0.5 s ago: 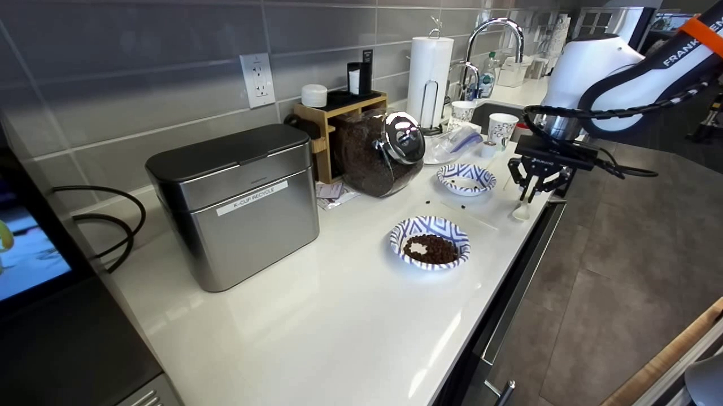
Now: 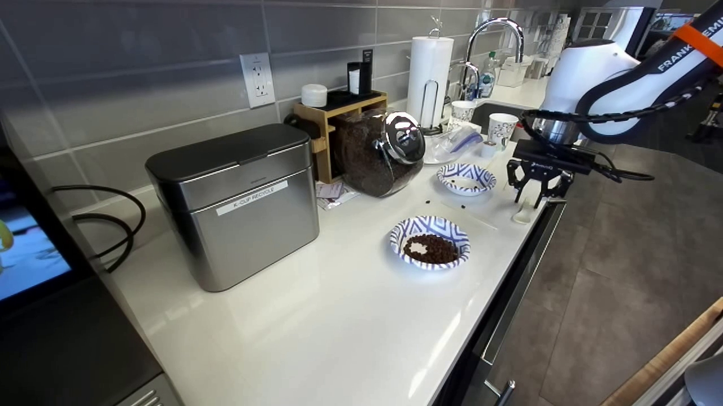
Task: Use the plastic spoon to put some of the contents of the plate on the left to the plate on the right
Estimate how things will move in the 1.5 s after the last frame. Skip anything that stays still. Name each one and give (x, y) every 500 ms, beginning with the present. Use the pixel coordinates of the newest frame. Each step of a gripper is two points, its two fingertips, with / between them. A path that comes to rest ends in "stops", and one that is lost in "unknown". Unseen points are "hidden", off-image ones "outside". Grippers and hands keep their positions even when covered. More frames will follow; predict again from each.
gripper: (534, 206)/(518, 201) (537, 191)/(502, 181) (528, 171)/(494, 166) (550, 162)/(521, 165)

